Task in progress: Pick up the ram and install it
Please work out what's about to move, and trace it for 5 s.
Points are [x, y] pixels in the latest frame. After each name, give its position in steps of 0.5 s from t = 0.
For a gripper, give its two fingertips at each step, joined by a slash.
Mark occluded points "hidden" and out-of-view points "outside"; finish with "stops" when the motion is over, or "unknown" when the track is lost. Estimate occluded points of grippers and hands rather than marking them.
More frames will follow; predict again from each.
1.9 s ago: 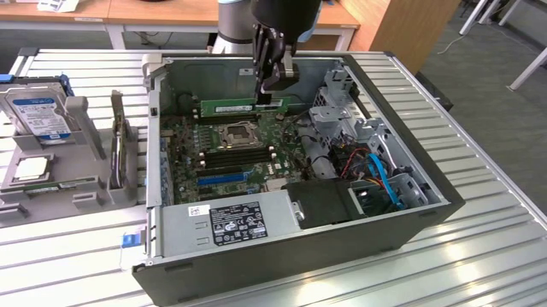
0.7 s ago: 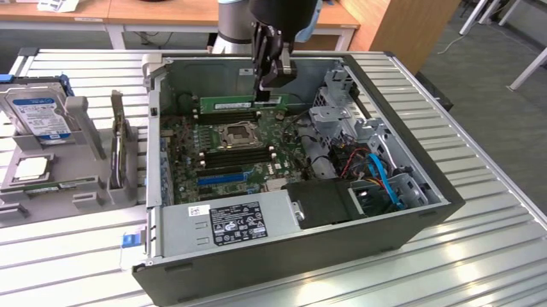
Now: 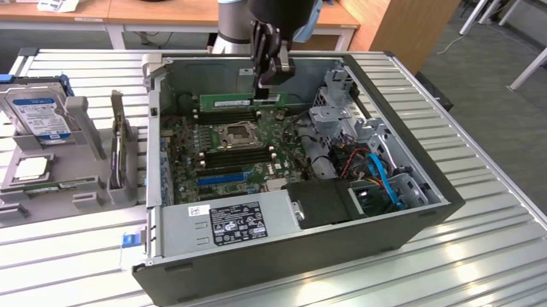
green RAM stick: [243, 101] [242, 99] [242, 97] [241, 96] [240, 94] stops
black robot gripper: [262, 98]/[261, 94] [261, 96]/[260, 92] [260, 95]/[259, 90] [259, 93]/[258, 89] stops

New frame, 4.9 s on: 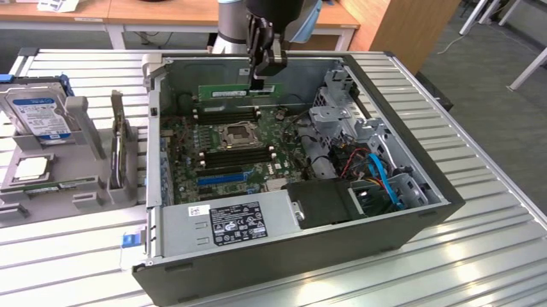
green RAM stick: [238, 91] [238, 94] [238, 97] [238, 99] [238, 101] [238, 103] [239, 105] stops
black robot gripper: [256, 90]/[256, 85] [256, 93]/[256, 88] [256, 95]/[255, 91] [256, 97]/[255, 93] [256, 99]/[255, 95] [255, 101]/[254, 97] [255, 103]/[254, 99] stops

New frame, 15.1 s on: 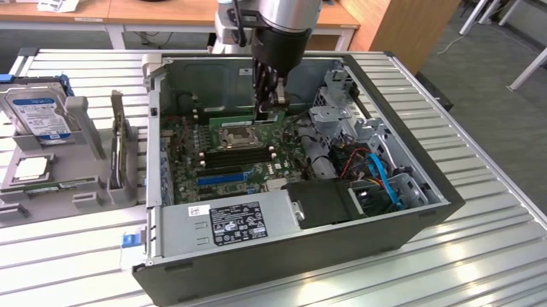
green RAM stick: [246, 122] [246, 123] [246, 125] [245, 127] [245, 128] [245, 130] [245, 131] [245, 132] stops
black robot gripper: [262, 120]/[261, 116] [261, 122]/[260, 117] [261, 123]/[260, 119] [261, 125]/[260, 121] [260, 127]/[259, 122] [260, 128]/[259, 124] [260, 129]/[259, 125] [260, 130]/[259, 126] stops

